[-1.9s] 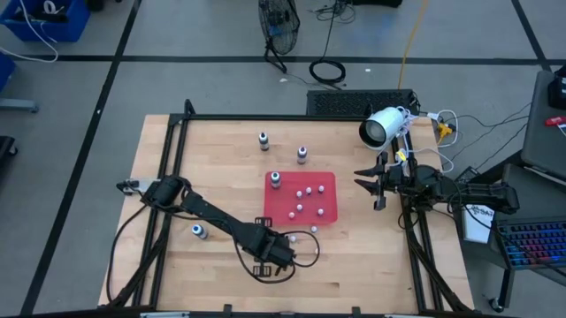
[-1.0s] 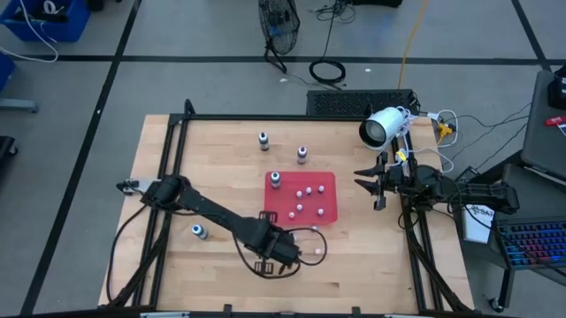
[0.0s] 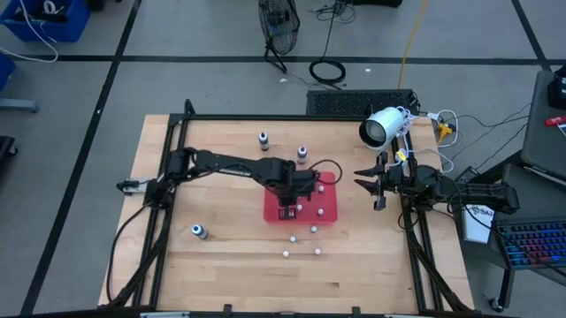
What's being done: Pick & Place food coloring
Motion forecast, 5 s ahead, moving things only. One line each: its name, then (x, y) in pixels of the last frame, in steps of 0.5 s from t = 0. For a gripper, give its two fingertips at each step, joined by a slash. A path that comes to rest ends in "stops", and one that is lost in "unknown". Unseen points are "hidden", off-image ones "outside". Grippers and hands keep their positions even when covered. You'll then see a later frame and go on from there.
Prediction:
robot's left gripper: (292, 197)/(292, 200) (290, 200)/(290, 205) (296, 197)/(297, 207) (308, 186)/(307, 197) (273, 183)/(273, 194) (243, 177)/(243, 187) (234, 171)/(235, 181) stops
robot's right gripper: (354, 179)/(354, 174) (354, 179)/(354, 174) (354, 179)/(354, 174) (354, 179)/(354, 174) (353, 179)/(354, 174) (357, 176)/(357, 170) (358, 177)/(357, 173) (337, 232)/(334, 226) (318, 256)/(316, 247) stops

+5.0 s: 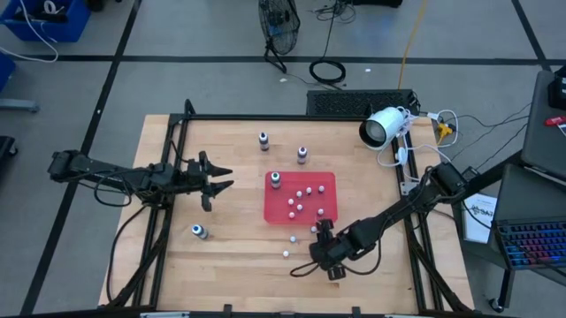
robot's right gripper: (317, 259)/(314, 247) (315, 258)/(313, 247) (314, 257)/(312, 247) (314, 257)/(312, 248) (315, 255)/(313, 245) (314, 257)/(312, 248) (314, 256)/(313, 249) (313, 253)/(312, 250) (311, 214)/(310, 211) (312, 197)/(312, 194) (310, 202)/(310, 199)

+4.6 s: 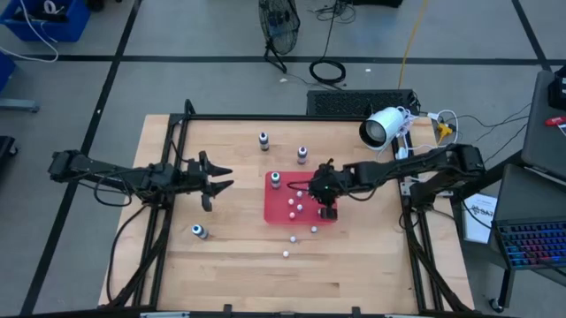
robot's right gripper: (311, 197)/(311, 194) (310, 203)/(310, 200) (310, 204)/(310, 198) (309, 203)/(309, 197) (307, 220)/(306, 211) (314, 238)/(312, 225) (314, 240)/(311, 228) (314, 242)/(311, 230) stops

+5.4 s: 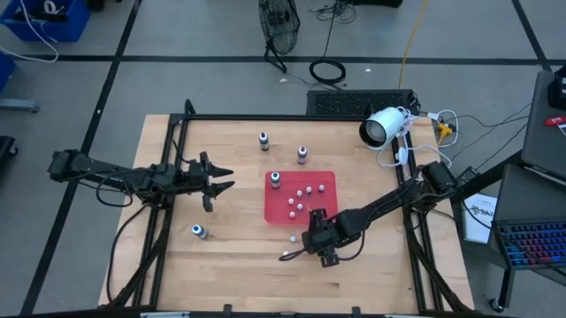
robot's right gripper: (313, 247)/(310, 235) (312, 244)/(310, 234) (313, 243)/(311, 237) (312, 241)/(311, 238) (307, 204)/(306, 200) (316, 194)/(316, 191) (315, 199)/(315, 196) (315, 201)/(315, 195) (314, 197)/(314, 191) (301, 235)/(297, 223) (297, 242)/(291, 231)

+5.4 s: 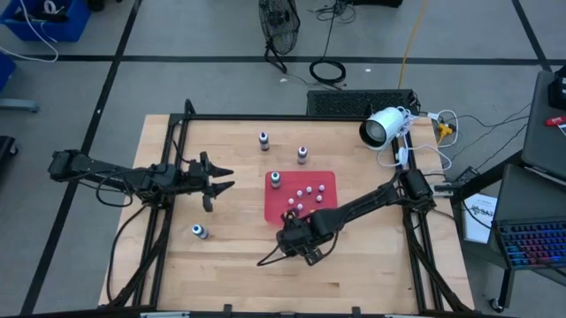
robot's right gripper: (295, 245)/(289, 234) (294, 246)/(288, 235) (293, 244)/(289, 236) (291, 240)/(288, 236) (293, 239)/(292, 237) (313, 197)/(312, 194) (326, 193)/(326, 190) (324, 194)/(324, 191) (323, 193)/(323, 190) (326, 194)/(326, 187) (336, 180)/(338, 173)

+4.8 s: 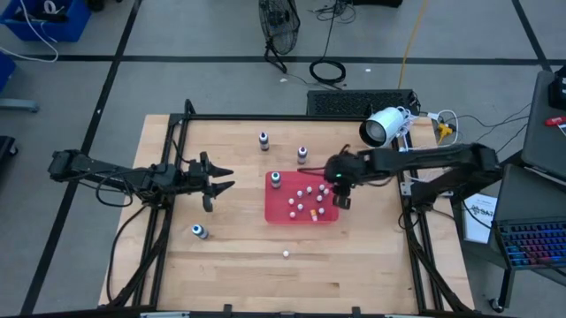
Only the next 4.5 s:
robot's left gripper: (235, 172)/(236, 182) (235, 172)/(236, 182) (234, 170)/(235, 180) (234, 170)/(235, 180) (235, 173)/(236, 182) (248, 192)/(249, 201) (283, 241)/(280, 252) (284, 250)/(282, 261) (288, 249)/(285, 259) (289, 246)/(286, 256)
robot's right gripper: (330, 186)/(331, 180) (347, 173)/(349, 165) (350, 183)/(350, 176) (362, 196)/(359, 189) (361, 191)/(360, 183) (357, 194)/(356, 186) stops

